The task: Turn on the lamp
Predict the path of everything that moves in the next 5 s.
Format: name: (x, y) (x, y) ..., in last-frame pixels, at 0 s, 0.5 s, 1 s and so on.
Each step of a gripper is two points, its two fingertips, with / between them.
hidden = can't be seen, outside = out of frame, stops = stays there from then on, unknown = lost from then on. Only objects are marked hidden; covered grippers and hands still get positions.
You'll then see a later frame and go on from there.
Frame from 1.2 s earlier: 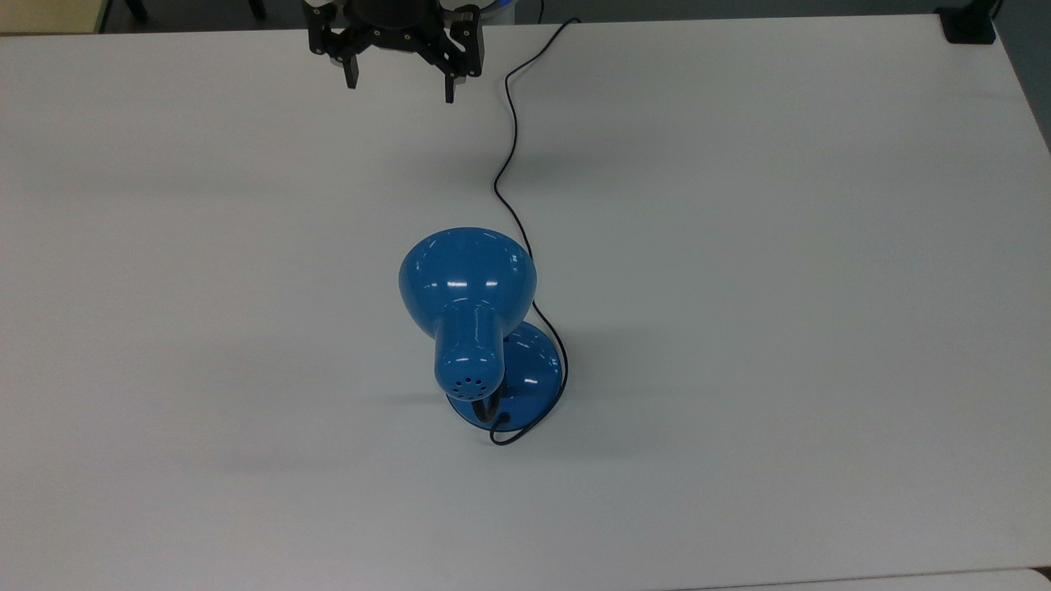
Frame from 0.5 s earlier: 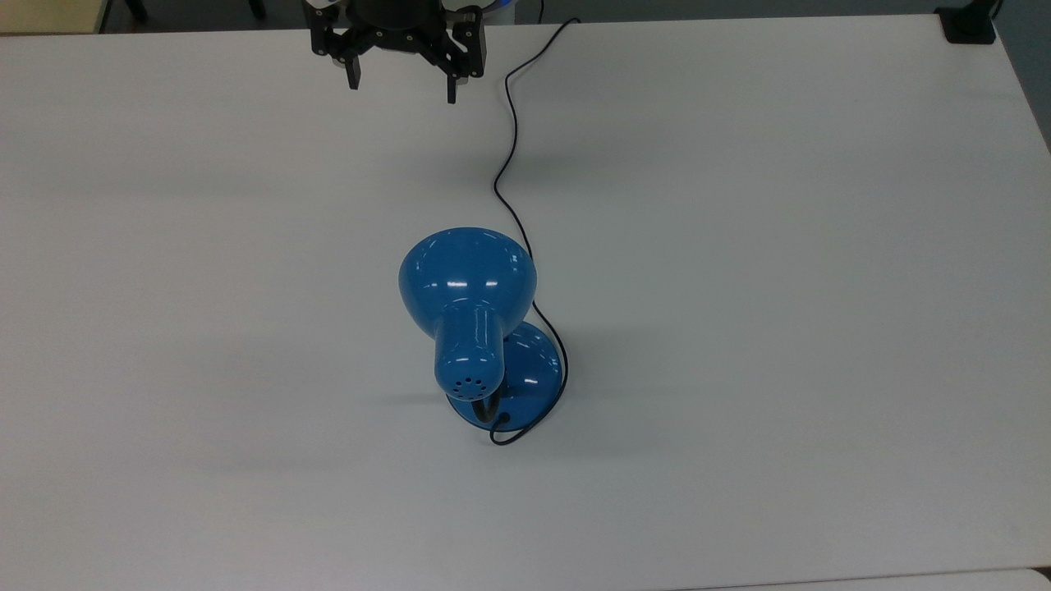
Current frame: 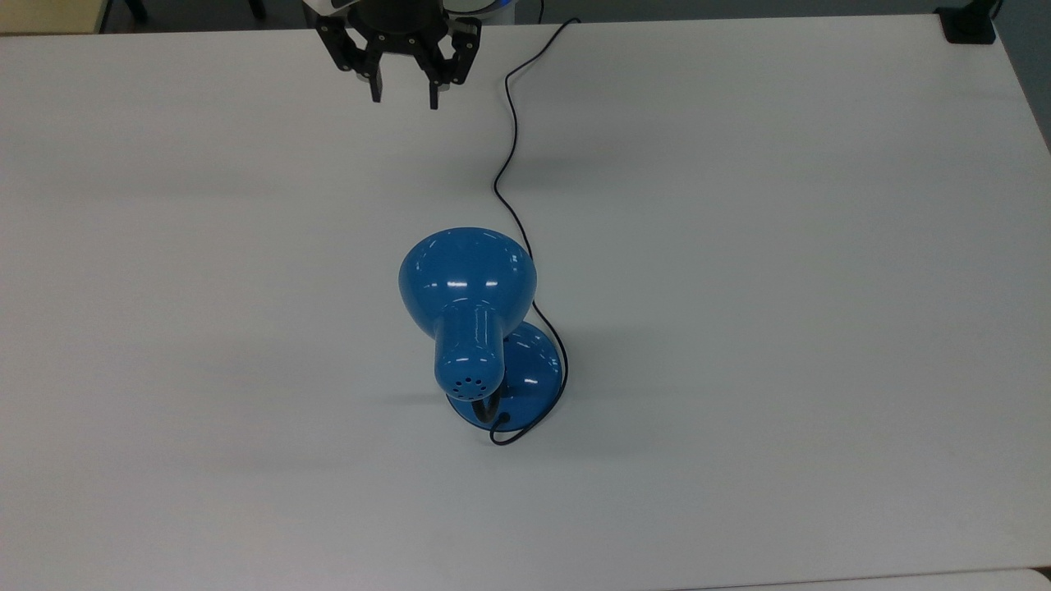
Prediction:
gripper: (379, 95)/(431, 101) (410, 105)/(411, 105) (459, 172)/(460, 172) (482, 239)/(483, 239) (495, 286)/(496, 286) (500, 314)/(500, 314) (499, 321)/(500, 321) (501, 331)/(502, 331) stops

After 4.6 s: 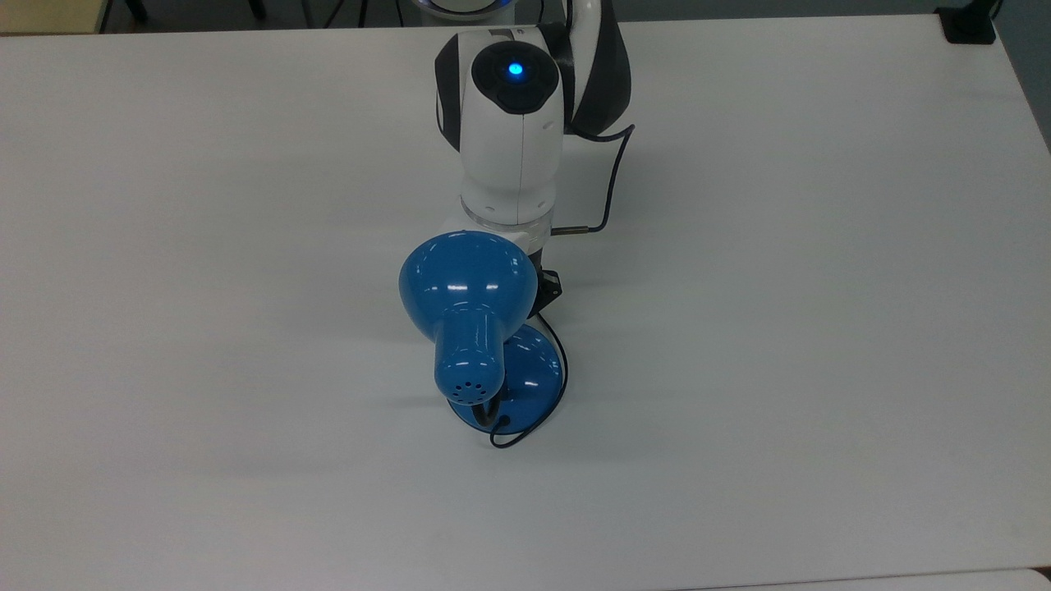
gripper: (502, 335)/(503, 335) (502, 338)/(502, 338) (502, 339)/(502, 339) (497, 342)/(498, 342) (492, 326)/(493, 326) (469, 229)/(470, 229) (387, 127)/(413, 129) (341, 97)/(428, 105) (334, 86)/(423, 95) stops

